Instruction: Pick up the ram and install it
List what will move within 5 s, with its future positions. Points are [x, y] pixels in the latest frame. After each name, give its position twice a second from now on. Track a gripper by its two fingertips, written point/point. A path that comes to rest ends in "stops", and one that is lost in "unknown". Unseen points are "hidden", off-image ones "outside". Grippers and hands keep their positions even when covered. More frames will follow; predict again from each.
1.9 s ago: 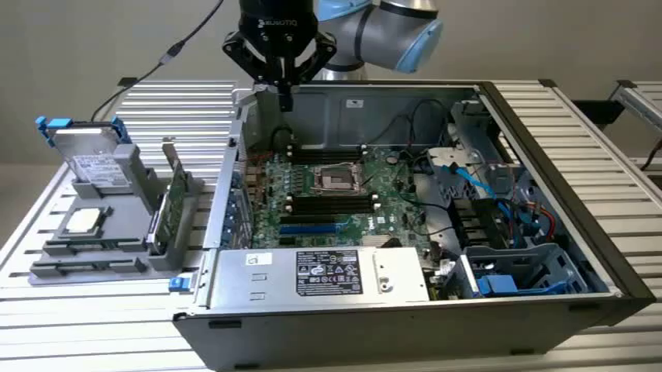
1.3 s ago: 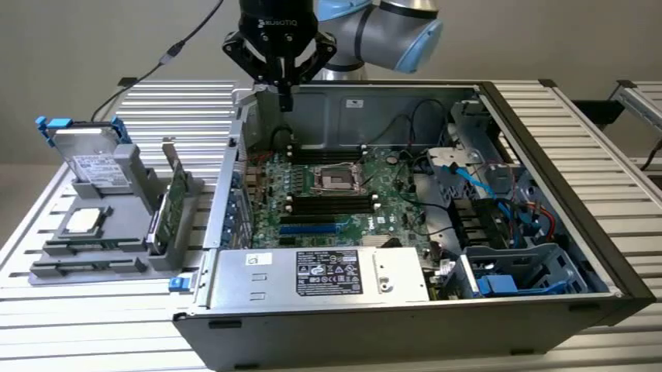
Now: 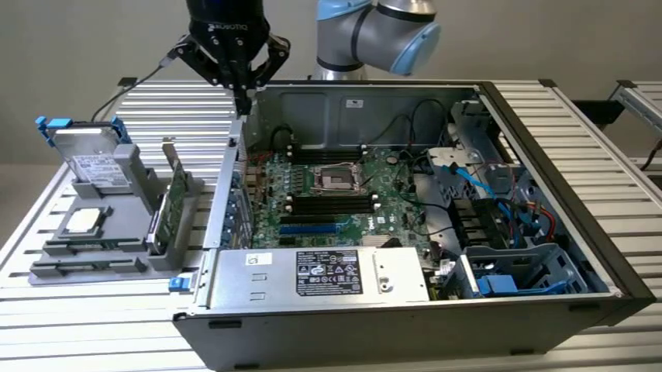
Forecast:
gripper: [245, 109]/[245, 109] [226, 112]/[226, 112] [207, 115]/[206, 115] [187, 118]/[187, 118] [169, 122]/[169, 122] [152, 126]/[152, 126] [135, 131]/[134, 131] [117, 135]/[117, 135] [102, 140]/[102, 140] [90, 145]/[90, 145] [78, 151]/[78, 151]

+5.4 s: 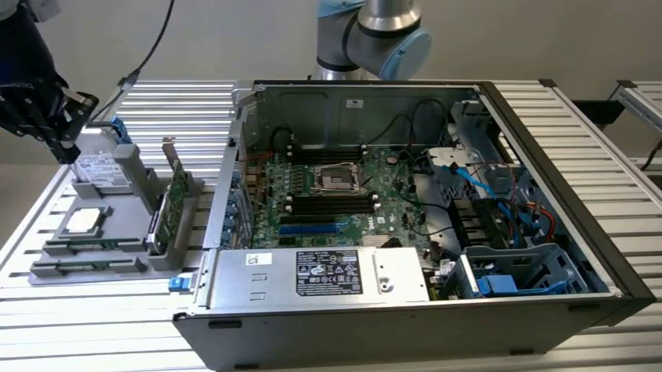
gripper: [70, 156]/[70, 156] [62, 163]/[62, 163] [61, 165]/[60, 165] [61, 165]/[61, 165] [61, 165]/[61, 165] [61, 165]/[60, 165] [60, 165]/[60, 165] stops

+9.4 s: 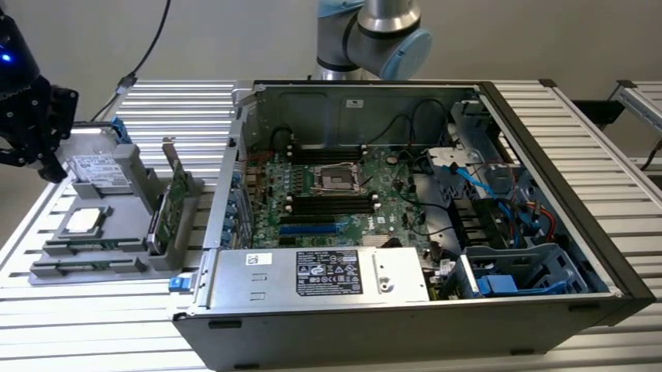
gripper: [55, 176]/[55, 176] [55, 177]/[55, 177] [56, 178]/[56, 178] [57, 178]/[57, 178] [57, 179]/[57, 179] [57, 179]/[57, 179] [53, 179]/[53, 180] [50, 180]/[50, 180] [51, 179]/[49, 181] [54, 175]/[46, 186] [55, 179]/[45, 194]

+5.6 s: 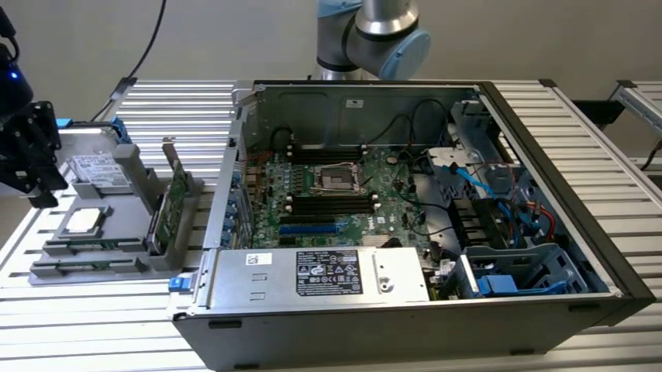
gripper: [56, 188]/[47, 203] [58, 195]/[49, 210] [61, 201]/[52, 217] [64, 207]/[56, 223] [67, 213]/[59, 228] [70, 218]/[62, 234] [72, 224]/[65, 240] [75, 229]/[68, 245] [78, 234]/[71, 250] [80, 239]/[74, 255] [83, 244]/[77, 260]

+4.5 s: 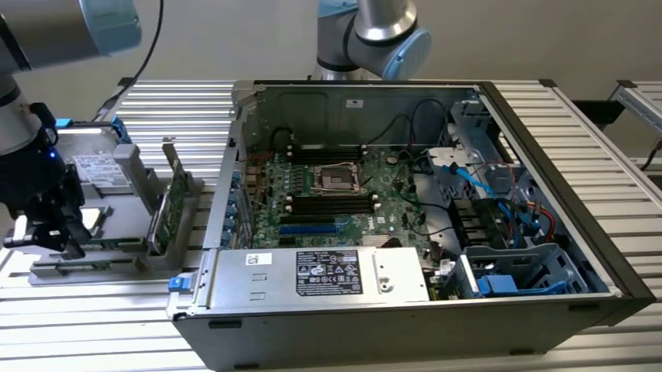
gripper: [80, 239]/[74, 255] [83, 244]/[77, 260] [86, 248]/[80, 264] [89, 252]/[84, 267] [92, 255]/[87, 271] [96, 258]/[91, 274] [98, 260]/[94, 275] [99, 260]/[94, 275] [97, 265]/[96, 270] stops

